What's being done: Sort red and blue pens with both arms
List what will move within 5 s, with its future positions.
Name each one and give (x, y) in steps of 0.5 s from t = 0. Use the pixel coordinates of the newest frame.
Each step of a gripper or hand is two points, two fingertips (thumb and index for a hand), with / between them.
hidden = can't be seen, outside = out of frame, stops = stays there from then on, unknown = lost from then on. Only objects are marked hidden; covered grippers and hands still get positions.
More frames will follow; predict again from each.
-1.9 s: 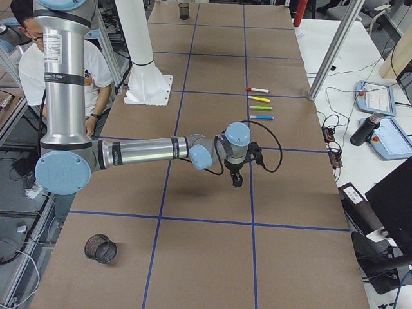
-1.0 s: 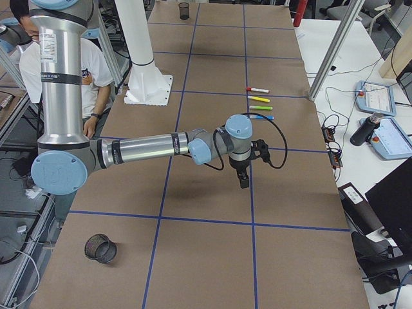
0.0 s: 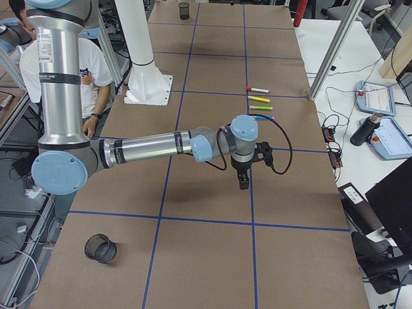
robot's left gripper: (233, 3)/(232, 9) (230, 4)/(229, 10) (229, 6)/(228, 11) (229, 6)/(227, 11) (229, 6)/(228, 11) (238, 15)/(235, 20) (242, 36)/(239, 40) (246, 59)/(243, 66) (250, 74)/(247, 80) (250, 82)/(247, 87) (248, 86)/(246, 91)

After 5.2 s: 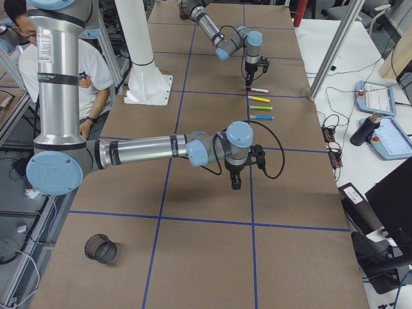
white marker with red cap: (257, 90) (257, 90) (258, 89) (260, 73) (263, 57) (263, 40) (259, 22) (256, 12) hidden hidden hidden
hand on the left: outside outside (23, 79)/(18, 90) (24, 60)/(18, 64) (25, 41)/(18, 39) (23, 30)/(15, 25) (17, 32)/(10, 28) (13, 34)/(6, 31) (12, 34)/(6, 32) (12, 35)/(5, 33) (25, 65)/(20, 65)
robot's left gripper: (248, 87)/(246, 92) (248, 88)/(246, 92) (247, 90)/(246, 91) (249, 84)/(249, 85) (248, 66)/(248, 67) (256, 43)/(256, 44) (253, 23)/(253, 24) (242, 9)/(242, 11) outside outside outside
robot's right gripper: (231, 167)/(234, 186) (230, 167)/(233, 186) (230, 167)/(233, 186) (230, 167)/(233, 186) (230, 167)/(233, 186) (229, 166)/(232, 186) (228, 166)/(232, 185) (228, 167)/(231, 186) (226, 167)/(230, 185) (223, 166)/(227, 184) (220, 168)/(224, 186)

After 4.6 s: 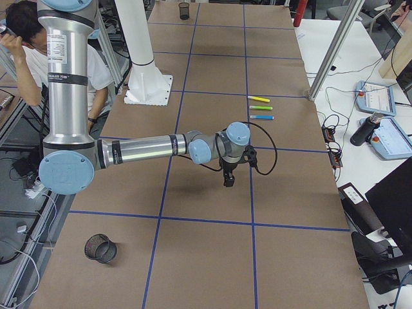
hand on the left: (12, 36)/(5, 34) (30, 76)/(26, 77) (48, 116)/(46, 119) outside outside outside outside outside outside outside (79, 146)/(74, 152)
robot's right gripper: (222, 167)/(226, 185) (219, 168)/(223, 186) (217, 167)/(221, 184) (217, 167)/(221, 184) (217, 168)/(221, 185) (218, 168)/(222, 185) (219, 167)/(223, 185) (222, 163)/(225, 180) (227, 156)/(230, 172) (242, 139)/(243, 155) (250, 117)/(250, 130)

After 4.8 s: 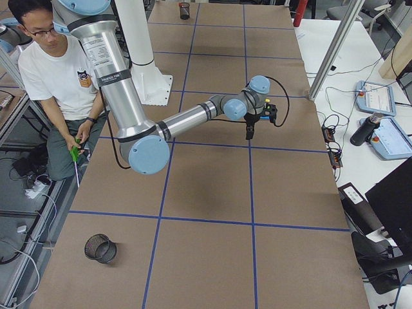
blue marker: (262, 117) (262, 117) (262, 117) (262, 117) (262, 117) (263, 116) (268, 133) (267, 156) (229, 185) (192, 215) (141, 231)
robot's left gripper: outside outside outside outside/(230, 0) outside/(230, 0) outside/(230, 0) outside/(231, 0) outside/(231, 1) (237, 4)/(237, 6) (241, 8)/(240, 11) (243, 8)/(242, 11)
robot's right gripper: (248, 125)/(248, 140) (251, 112)/(252, 124) (254, 110)/(254, 119) (254, 113)/(254, 120) (254, 116)/(254, 120) (254, 116)/(254, 118) (261, 124)/(260, 126) (261, 157)/(261, 159) (233, 193)/(234, 196) (186, 213)/(186, 217) (128, 229)/(127, 234)

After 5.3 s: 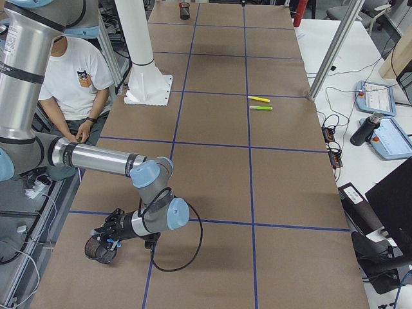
blue marker: (106, 239) (100, 240) (93, 241) (90, 243) (93, 245) stops
hand on the right: (76, 138)/(80, 143) (77, 137)/(81, 143) (77, 136)/(82, 142) (75, 122)/(78, 128) (66, 73)/(63, 77) (61, 42)/(53, 44) (65, 50)/(58, 53) (81, 82)/(77, 86) (95, 111)/(94, 116) stops
robot's left gripper: (244, 8)/(242, 10) (244, 6)/(243, 9) (244, 6)/(243, 8) (245, 6)/(243, 8) (245, 6)/(243, 8) (244, 6)/(243, 8) (242, 6)/(241, 8) (241, 4)/(240, 8) (235, 3)/(233, 8) (232, 3)/(230, 8) (231, 3)/(230, 8)
robot's right gripper: (97, 232)/(96, 237) (79, 231)/(77, 236) (80, 232)/(77, 237) (80, 235)/(77, 240) (87, 236)/(84, 241) (105, 229)/(94, 252) (140, 225)/(136, 250) (190, 212)/(192, 236) (224, 198)/(229, 220) (235, 187)/(241, 209) (234, 185)/(240, 206)

